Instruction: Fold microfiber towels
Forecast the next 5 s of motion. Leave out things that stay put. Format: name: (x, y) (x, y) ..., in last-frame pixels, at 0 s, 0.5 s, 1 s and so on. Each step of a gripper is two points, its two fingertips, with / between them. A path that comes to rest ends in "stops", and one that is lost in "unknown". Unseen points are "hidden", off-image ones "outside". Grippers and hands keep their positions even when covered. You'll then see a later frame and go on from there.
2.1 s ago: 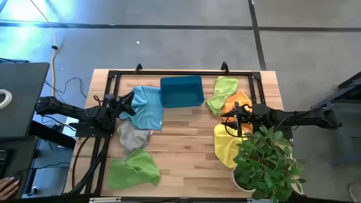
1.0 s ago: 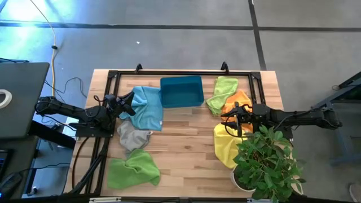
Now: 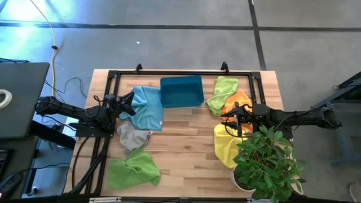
robot's left gripper: (134, 93)/(135, 93) (134, 93)/(135, 93) (134, 93)/(135, 93) (134, 92)/(134, 93) (134, 92)/(134, 93) (134, 92)/(134, 92) (136, 95)/(136, 96) (143, 94)/(143, 94) (164, 104)/(164, 105) (171, 110)/(171, 111) (162, 112)/(162, 112)
robot's right gripper: (221, 123)/(220, 117) (221, 123)/(220, 117) (221, 123)/(220, 116) (221, 123)/(220, 116) (221, 123)/(220, 116) (221, 121)/(220, 114) (223, 111)/(223, 104) (217, 104)/(218, 97) (208, 106)/(210, 99) (203, 111)/(206, 106) (203, 112)/(205, 107)

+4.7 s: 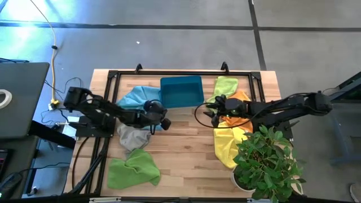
blue microfiber towel: (143, 108) (145, 112) (148, 118) (152, 122) (155, 126) (155, 126) (163, 131) (172, 136) (174, 136) (174, 136) (177, 138)
robot's left gripper: (166, 110)/(167, 111) (162, 114)/(163, 114) (169, 138)/(169, 138) (166, 156)/(166, 157) (175, 134)/(175, 134) (168, 126)/(168, 126) (179, 132)/(179, 133) (194, 136)/(194, 137) (188, 132)/(188, 132) (174, 134)/(174, 134) (176, 130)/(176, 130)
robot's right gripper: (203, 112)/(205, 107) (203, 113)/(205, 107) (203, 111)/(206, 105) (203, 111)/(205, 105) (201, 116)/(203, 109) (202, 112)/(204, 106) (201, 113)/(203, 108) (197, 120)/(198, 114) (196, 127)/(197, 120) (191, 130)/(191, 123) (196, 136)/(196, 130)

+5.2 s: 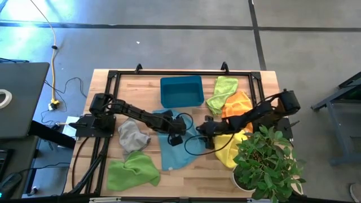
blue microfiber towel: (179, 140) (185, 141) (185, 141) (185, 140) (185, 140) (186, 139) (187, 141) (188, 142) (187, 144) stops
robot's left gripper: (177, 128)/(177, 128) (180, 133)/(180, 134) (179, 142)/(179, 143) (178, 144)/(178, 145) (176, 147)/(176, 148) (173, 151)/(173, 151) (173, 154)/(173, 154) (171, 159)/(171, 160) (163, 167)/(164, 167) (166, 160)/(166, 160) (171, 134)/(171, 136)
robot's right gripper: (200, 139)/(200, 133) (207, 138)/(208, 131) (195, 124)/(197, 117) (191, 126)/(193, 120) (193, 129)/(194, 123) (199, 130)/(201, 124) (209, 134)/(212, 128) (205, 123)/(208, 117) (203, 125)/(206, 119) (205, 134)/(207, 129) (207, 120)/(210, 114)

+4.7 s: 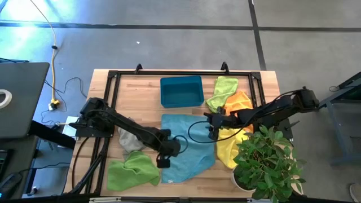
blue microfiber towel: (187, 147) (187, 147) (187, 147) (187, 147) (187, 147) (187, 147) (187, 147) (187, 146) (187, 145) (188, 143) (187, 139)
robot's left gripper: (170, 150)/(170, 151) (169, 125)/(170, 130) (169, 119)/(169, 125) (165, 115)/(165, 121) (167, 119)/(168, 124) (167, 121)/(167, 122) (167, 121)/(167, 122) (167, 121)/(168, 121) (168, 121)/(168, 121) (169, 120)/(169, 120) (169, 109)/(169, 109)
robot's right gripper: (205, 127)/(207, 120) (207, 117)/(210, 111) (208, 117)/(210, 111) (207, 120)/(209, 114) (208, 121)/(209, 115) (208, 124)/(209, 118) (208, 124)/(209, 118) (207, 124)/(209, 118) (208, 122)/(209, 119) (209, 120)/(209, 120) (210, 109)/(210, 109)

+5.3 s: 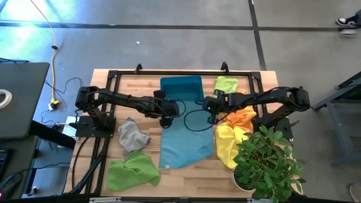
robot's right gripper: (209, 107)/(209, 107) (208, 111)/(208, 111) (213, 112)/(214, 108) (200, 135)/(201, 131) (201, 145)/(201, 141) (209, 170)/(208, 166) (203, 161)/(202, 156) (202, 146)/(203, 142) (206, 159)/(206, 154) (207, 157)/(207, 153) (206, 151)/(206, 147)

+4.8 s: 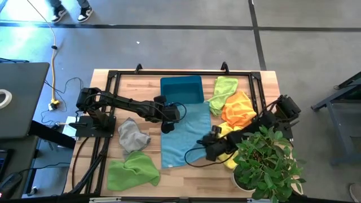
blue microfiber towel: (186, 135) (186, 135) (186, 135) (186, 135) (188, 139) (189, 143) (190, 146) stops
robot's left gripper: (169, 112)/(169, 112) (169, 112)/(169, 112) (169, 112)/(169, 112) (169, 112)/(169, 112) (169, 114)/(169, 114) (169, 118)/(169, 118) (169, 129)/(169, 129) (173, 136)/(173, 136) (173, 136)/(173, 136) (173, 135)/(173, 135) (170, 129)/(170, 129)
robot's right gripper: (204, 145)/(205, 141) (207, 157)/(207, 153) (209, 159)/(209, 155) (205, 156)/(206, 152) (214, 169)/(214, 164) (207, 144)/(207, 139) (205, 127)/(204, 121) (201, 116)/(201, 110) (199, 115)/(200, 110) (200, 117)/(200, 116) (204, 115)/(204, 115)

